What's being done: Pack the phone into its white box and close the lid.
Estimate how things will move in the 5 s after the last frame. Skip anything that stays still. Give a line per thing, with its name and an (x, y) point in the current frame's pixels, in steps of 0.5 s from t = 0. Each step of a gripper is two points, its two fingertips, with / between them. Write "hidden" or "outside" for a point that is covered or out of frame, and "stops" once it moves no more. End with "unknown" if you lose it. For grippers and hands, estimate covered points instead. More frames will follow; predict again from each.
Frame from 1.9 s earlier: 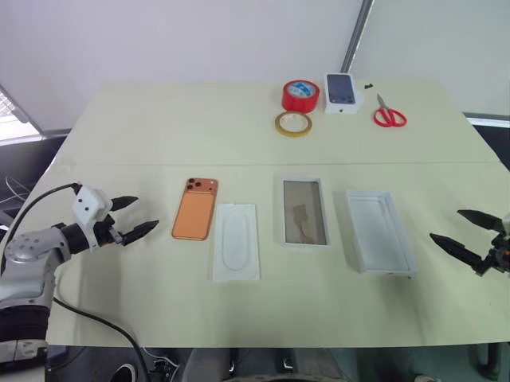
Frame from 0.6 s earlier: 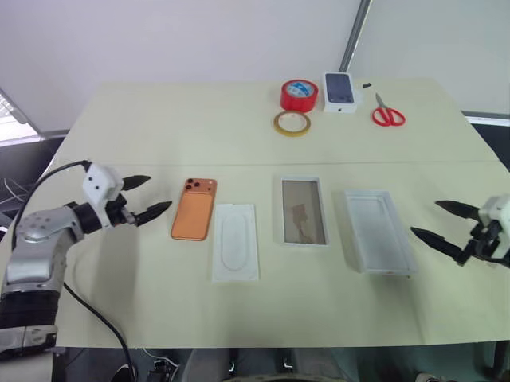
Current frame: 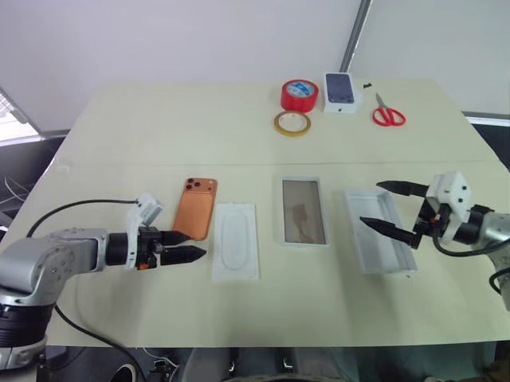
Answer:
white insert tray: (236, 242) (237, 241) (243, 242) (239, 217) (251, 194) (257, 182) (261, 189) (269, 203) (271, 214) stops
white box base: (304, 212) (307, 213) (307, 213) (307, 213) (304, 212) (287, 213) (274, 216) stops
left gripper: (190, 237)/(206, 252) (218, 252)/(225, 252) (226, 256)/(229, 255) (223, 232)/(226, 230) (234, 208)/(238, 206) (241, 197)/(244, 196) (243, 204)/(247, 202) (252, 216)/(255, 214) (257, 216)/(262, 215) (216, 183)/(232, 193) (188, 183)/(205, 204)
right gripper: (376, 184)/(359, 217) (339, 193)/(331, 233) (339, 192)/(331, 233) (320, 206)/(313, 246) (305, 231)/(303, 258) (283, 241)/(280, 251) (282, 233)/(279, 261) (321, 205)/(314, 233) (329, 198)/(319, 224) (284, 188)/(281, 196) (268, 211)/(267, 213)

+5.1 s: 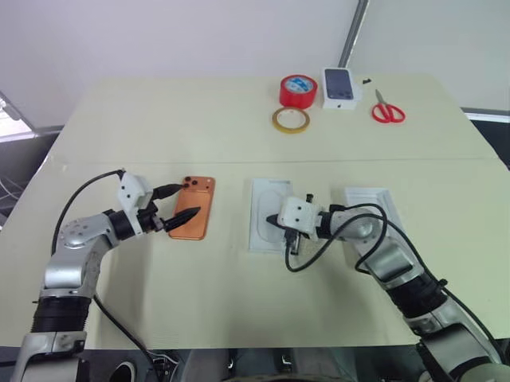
orange phone: (191, 208) (188, 209) (184, 209) (182, 210) (187, 207) (188, 207) (187, 206) (189, 203) (193, 193) (200, 189) (207, 188)
white box lid with orange phone picture: (379, 230) (374, 228) (370, 226) (368, 225) (371, 226) (370, 226) (368, 226) (368, 225) (369, 226) (372, 227) (375, 228)
left gripper: (184, 185)/(201, 208) (182, 192)/(193, 203) (179, 198)/(186, 197) (177, 205)/(184, 202) (188, 208)/(198, 204) (189, 210)/(199, 207) (188, 214)/(194, 211) (189, 211)/(194, 209) (195, 202)/(199, 199) (202, 199)/(206, 196) (209, 198)/(213, 196)
right gripper: (267, 217)/(266, 220) (236, 212)/(236, 215) (205, 207)/(205, 210) (198, 208)/(198, 212) (203, 208)/(203, 212) (204, 208)/(204, 212) (204, 208)/(204, 212) (215, 202)/(213, 214) (239, 188)/(232, 219) (257, 211)/(253, 243) (265, 241)/(265, 261)

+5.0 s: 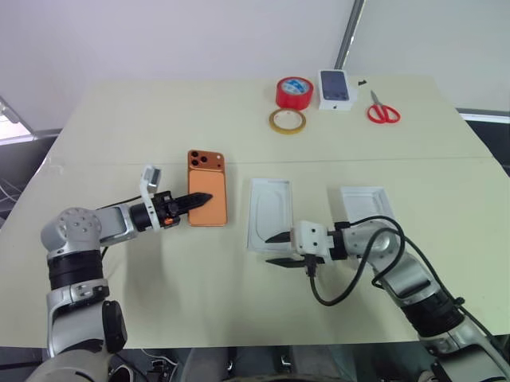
orange phone: (207, 188) (213, 183) (224, 180) (241, 198) (248, 204) (248, 207) (248, 207) (277, 219) (306, 231) stops
white insert tray: (270, 216) (256, 207) (248, 207) (246, 207) (248, 207) hidden hidden hidden hidden hidden hidden
white box base: (270, 216) (256, 208) (248, 208) (246, 208) (248, 208) (248, 208) (248, 208) (277, 220) (307, 232) stops
white box lid with orange phone picture: (375, 228) (375, 228) (375, 228) (373, 228) (375, 228) (375, 228) (375, 228) (379, 230) (382, 232) (385, 233) (388, 233)
left gripper: (209, 198)/(213, 196) (214, 193)/(218, 191) (226, 191)/(230, 189) (243, 208)/(247, 205) (241, 204)/(250, 198) (235, 202)/(240, 199) (216, 201)/(218, 199) (248, 217)/(251, 216) (280, 234)/(283, 233) (271, 222)/(273, 222) (259, 202)/(262, 207)
right gripper: (265, 241)/(265, 261) (250, 237)/(249, 241) (244, 222)/(242, 255) (298, 206)/(292, 233) (291, 205)/(284, 232) (285, 204)/(279, 227) (281, 203)/(280, 205) (305, 218)/(304, 220) (329, 232)/(328, 236) (334, 225)/(333, 228) (348, 215)/(343, 221)

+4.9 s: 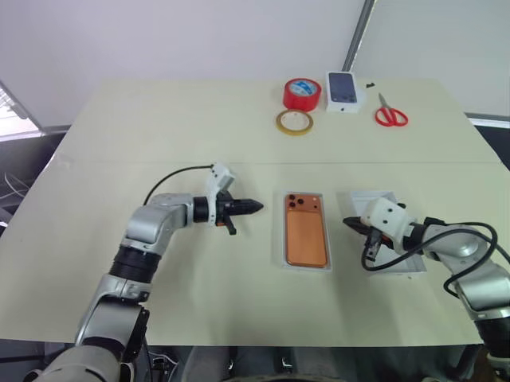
white box lid with orange phone picture: (387, 233) (389, 233) (389, 233) (389, 232) (386, 231) (385, 230) (385, 230) (385, 230) (384, 227) (351, 217) (309, 204)
left gripper: (262, 205)/(264, 207) (244, 189)/(254, 208) (235, 182)/(244, 215) (228, 186)/(236, 222) (232, 193)/(238, 231) (238, 196)/(243, 235) (240, 200)/(244, 240) (241, 201)/(244, 242) (241, 201)/(244, 241) (236, 189)/(243, 225) (228, 173)/(240, 204)
right gripper: (343, 219)/(343, 221) (366, 200)/(345, 221) (369, 211)/(346, 225) (366, 203)/(343, 228) (362, 204)/(342, 235) (359, 207)/(343, 241) (357, 199)/(342, 234) (353, 199)/(340, 234) (353, 218)/(348, 234) (327, 213)/(325, 221) (295, 202)/(293, 204)

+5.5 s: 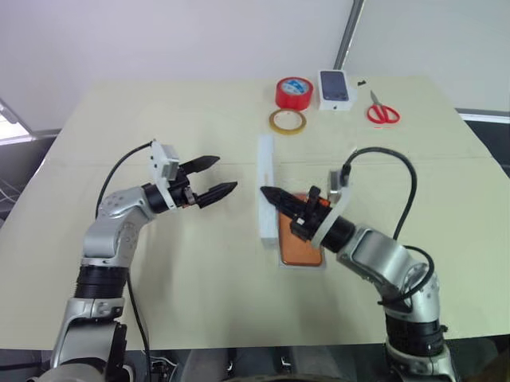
white box lid with orange phone picture: (268, 191) (264, 212) (275, 220) (294, 228) (295, 228) (306, 227) (306, 224) (307, 221) (306, 220) (306, 219) (313, 218)
left gripper: (221, 158)/(237, 183) (240, 196)/(245, 201) (266, 208)/(268, 209) (300, 213)/(302, 214) (260, 217)/(262, 219) (279, 222)/(280, 224) (280, 218)/(282, 219) (281, 213)/(283, 215) stops
right gripper: (263, 190)/(261, 188) (258, 210)/(255, 208) (286, 213)/(281, 212) (383, 205)/(362, 211) (331, 208)/(328, 210) (331, 219)/(330, 220) (332, 218)/(331, 220) (333, 218)/(331, 220) (332, 223)/(330, 225) (331, 226)/(330, 229) (339, 232)/(337, 234)

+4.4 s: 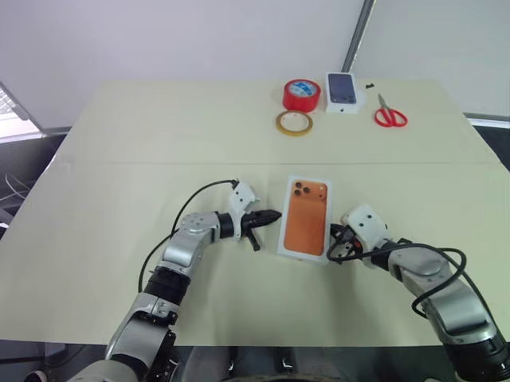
white box lid with orange phone picture: (305, 220) (312, 219) (318, 217) (324, 216) (324, 219) (322, 221) (318, 219) (312, 216) (307, 217) stops
left gripper: (280, 213)/(282, 215) (282, 212)/(284, 213) (284, 210)/(286, 212) (289, 206)/(291, 208) (301, 198)/(303, 199) (303, 200)/(305, 202) (298, 200)/(300, 201) (289, 200)/(291, 202) (284, 201)/(287, 202) stops
right gripper: (330, 225)/(328, 228) (338, 231)/(336, 233) (345, 236)/(343, 238) (352, 237)/(350, 239) (353, 224)/(352, 227) (352, 219)/(350, 222) (347, 214)/(346, 216) (341, 208)/(340, 211) (335, 210)/(334, 212) (334, 210)/(332, 212) (331, 207)/(329, 209)

